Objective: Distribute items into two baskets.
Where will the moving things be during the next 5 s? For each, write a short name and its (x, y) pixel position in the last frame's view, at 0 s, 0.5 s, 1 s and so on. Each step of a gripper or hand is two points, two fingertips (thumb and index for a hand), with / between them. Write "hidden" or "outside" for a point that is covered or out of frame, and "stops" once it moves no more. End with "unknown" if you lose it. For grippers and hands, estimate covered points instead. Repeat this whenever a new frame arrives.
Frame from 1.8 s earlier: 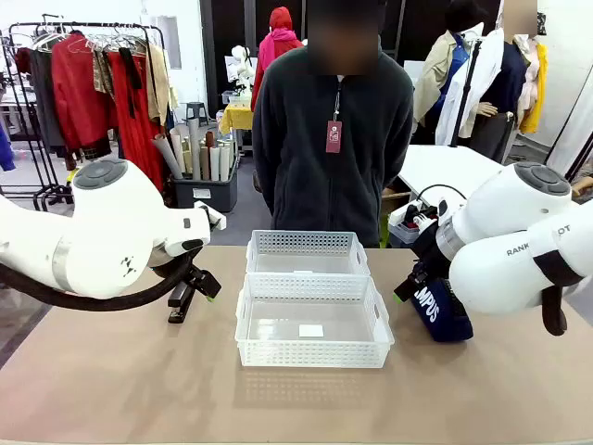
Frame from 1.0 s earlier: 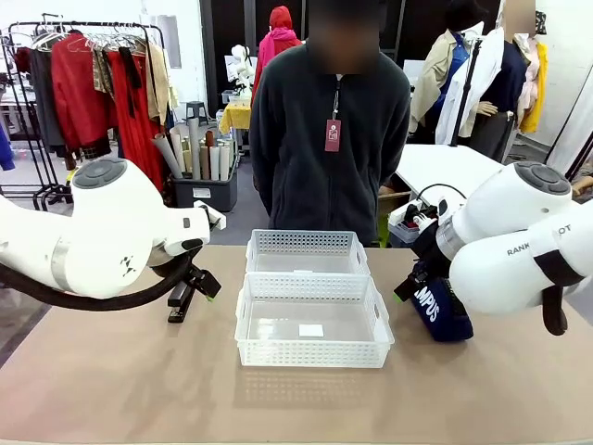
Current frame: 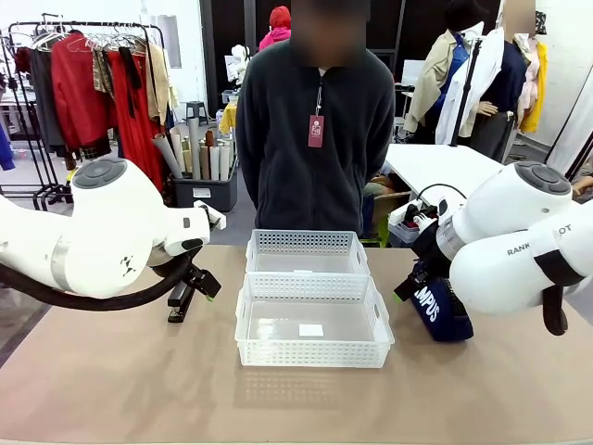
robot's left gripper: (212, 297)/(181, 279) (211, 298)/(180, 280) (215, 286)/(181, 271) (234, 261)/(198, 260) (240, 225)/(207, 239) (239, 227)/(207, 240) (241, 214)/(209, 233) (235, 121)/(220, 165) (217, 104)/(211, 153) (204, 94)/(204, 145) (201, 90)/(202, 141)
robot's right gripper: (423, 279)/(396, 299) (419, 284)/(391, 303) (406, 271)/(376, 284) (402, 257)/(371, 256) (396, 244)/(371, 222) (397, 245)/(373, 221) (382, 229)/(364, 194) (368, 181)/(361, 134) (385, 149)/(386, 96) (414, 136)/(419, 83) (427, 136)/(434, 83)

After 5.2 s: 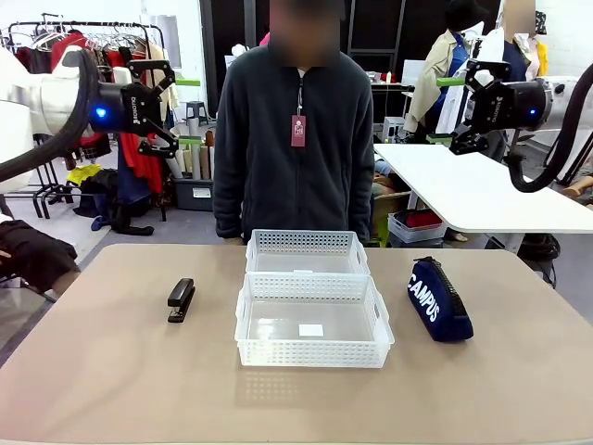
hand on the left: (243, 254)/(236, 264) (244, 254)/(237, 264) (242, 254)/(235, 264) (240, 257)/(233, 266) (246, 255)/(239, 265) (254, 252)/(248, 263) (259, 251)/(253, 261) (261, 249)/(255, 260) (262, 248)/(257, 259) outside outside
hand on the right: (353, 255)/(358, 263) (364, 243)/(372, 246) (398, 195)/(419, 212) (408, 207)/(426, 237) (407, 206)/(424, 237) (407, 205)/(421, 234) stops
robot's right gripper: (428, 137)/(436, 84) (429, 138)/(436, 86) (429, 138)/(436, 86) (429, 138)/(436, 86) (429, 138)/(436, 86) (429, 138)/(436, 86) (430, 155)/(426, 108) (456, 171)/(426, 146) (480, 196)/(441, 188) (483, 202)/(443, 194) (480, 213)/(440, 208)

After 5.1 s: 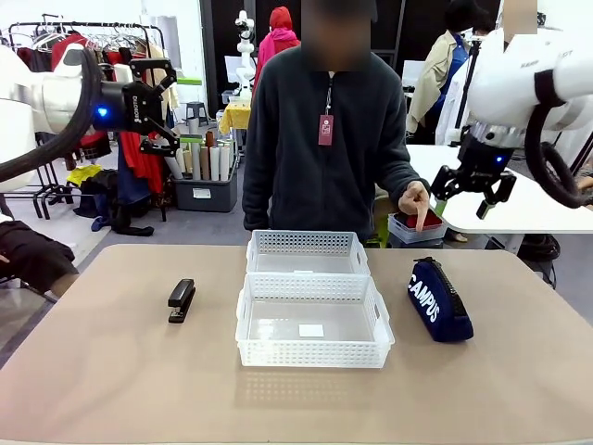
navy CAMPUS pencil case: (440, 300) (440, 300) (440, 300) (440, 300) (440, 300) (442, 299) (447, 286) (456, 248) (464, 191) (463, 154) (461, 147)
hand on the right: (409, 205)/(419, 232) (409, 205)/(420, 230) (409, 206)/(419, 232) (410, 207)/(420, 234) (409, 210)/(421, 237) (408, 207)/(422, 236) (397, 206)/(409, 230) (375, 227)/(383, 239) (365, 245)/(374, 250) (366, 245)/(376, 249) (362, 232)/(370, 236)
robot's right gripper: (479, 219)/(439, 215) (470, 243)/(430, 242) (462, 274)/(423, 275) (462, 288)/(423, 289) (455, 292)/(426, 292) (445, 293)/(436, 293) (446, 283)/(442, 283) (460, 239)/(455, 238) (472, 177)/(467, 176) (467, 135)/(462, 134) (466, 135)/(461, 134)

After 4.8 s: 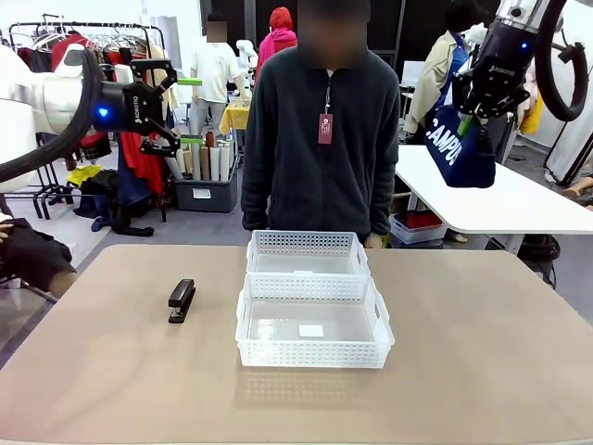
navy CAMPUS pencil case: (461, 147) (461, 147) (461, 147) (461, 147) (459, 148) (451, 153) (432, 157) (420, 161) (408, 166) (391, 173) (355, 188)
hand on the left: outside (258, 248)/(252, 259) (252, 248)/(246, 259) (245, 249)/(239, 259) (247, 248)/(242, 258) (255, 244)/(250, 254) (257, 244)/(251, 254) (256, 244)/(251, 254) (256, 244)/(250, 254) (257, 236)/(249, 243) (266, 196)/(245, 191)
hand on the right: (365, 248)/(373, 252) (358, 208)/(365, 211) (344, 199)/(349, 213) (334, 206)/(336, 231) (336, 206)/(338, 231) (341, 200)/(343, 225) (342, 197)/(343, 222) (342, 197)/(344, 221) (342, 196)/(344, 220) (344, 200)/(347, 222) (352, 225)/(358, 236)
robot's right gripper: (466, 135)/(461, 133) (466, 135)/(461, 134) (466, 135)/(461, 134) (466, 135)/(461, 134) (466, 135)/(461, 134) (456, 142)/(451, 141) (432, 147)/(428, 147) (413, 146)/(410, 147) (415, 148)/(412, 150) (393, 168)/(391, 170) (357, 183)/(356, 185)

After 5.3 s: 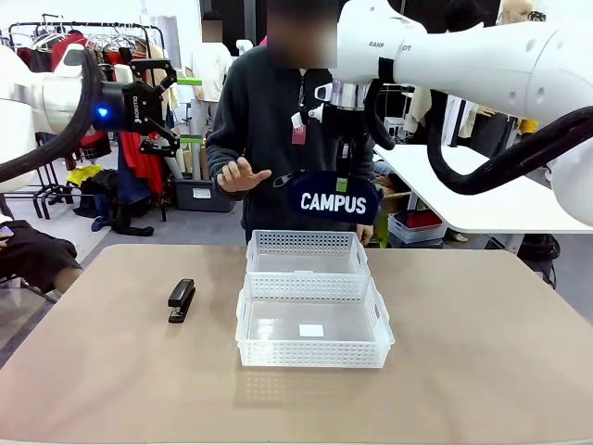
navy CAMPUS pencil case: (334, 197) (329, 198) (325, 199) (322, 199) (322, 199) (322, 199) (322, 199) (322, 199) (318, 209) (311, 232) (309, 251)
hand on the left: (271, 172)/(242, 159) (273, 172)/(243, 161) (275, 172)/(244, 163) (276, 175)/(247, 170) (274, 190)/(259, 197) (271, 205)/(271, 224) (269, 213)/(275, 236) (266, 214)/(272, 237) (266, 208)/(271, 230) (274, 202)/(271, 218) (276, 205)/(272, 228)
robot's right gripper: (341, 189)/(341, 191) (332, 187)/(331, 189) (330, 190)/(329, 191) (330, 191)/(329, 192) (330, 191)/(329, 192) (330, 191)/(329, 192) (330, 191)/(329, 192) (330, 191)/(329, 192) (328, 198)/(327, 200) (318, 225)/(318, 226) (317, 244)/(317, 246)

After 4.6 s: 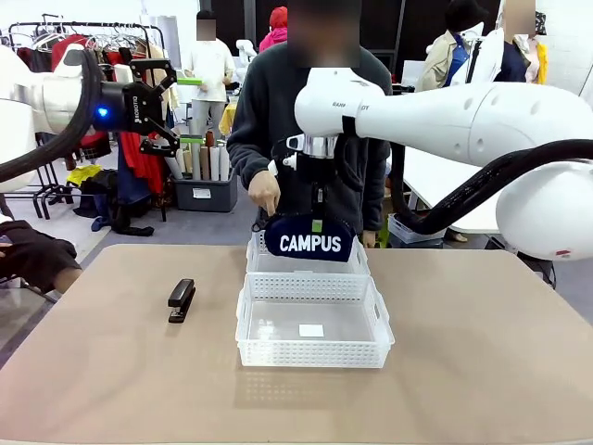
navy CAMPUS pencil case: (309, 237) (309, 254) (313, 258) (315, 262) stops
hand on the left: (276, 201)/(271, 215) (276, 206)/(272, 231) (274, 211)/(269, 233) (271, 215)/(267, 235) (271, 213)/(266, 234) (268, 210)/(260, 222) (257, 225)/(250, 232) (250, 245)/(245, 253) (253, 248)/(247, 257) (251, 249)/(245, 258) (250, 250)/(243, 259)
robot's right gripper: (317, 230)/(317, 231) (318, 246)/(317, 247) (323, 253)/(322, 255) (322, 255)/(322, 257) (321, 258)/(321, 259) (320, 257)/(318, 264) (322, 245)/(318, 258) (324, 236)/(319, 249) (323, 236)/(318, 248) (323, 236)/(318, 249) (336, 215)/(322, 222)

